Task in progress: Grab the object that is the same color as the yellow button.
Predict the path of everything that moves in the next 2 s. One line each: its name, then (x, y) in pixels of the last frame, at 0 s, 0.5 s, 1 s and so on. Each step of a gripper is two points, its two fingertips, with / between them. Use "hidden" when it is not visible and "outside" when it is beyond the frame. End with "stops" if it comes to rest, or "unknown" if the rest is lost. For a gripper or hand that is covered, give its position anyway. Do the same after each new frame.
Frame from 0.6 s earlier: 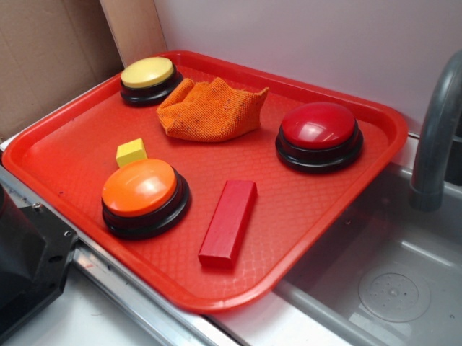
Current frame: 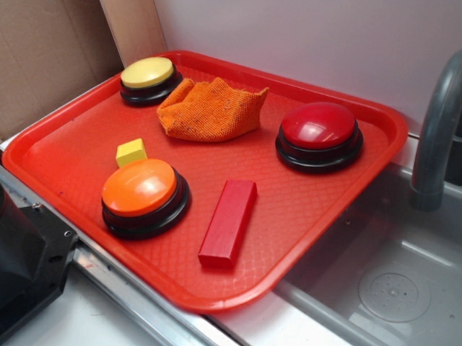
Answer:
small yellow block: (131, 154) (131, 154) (131, 154) (140, 153) (149, 151)
robot's right gripper: outside (29, 59)/(98, 52) (96, 124)/(157, 116) (110, 157)/(166, 150) (128, 168)/(180, 159)

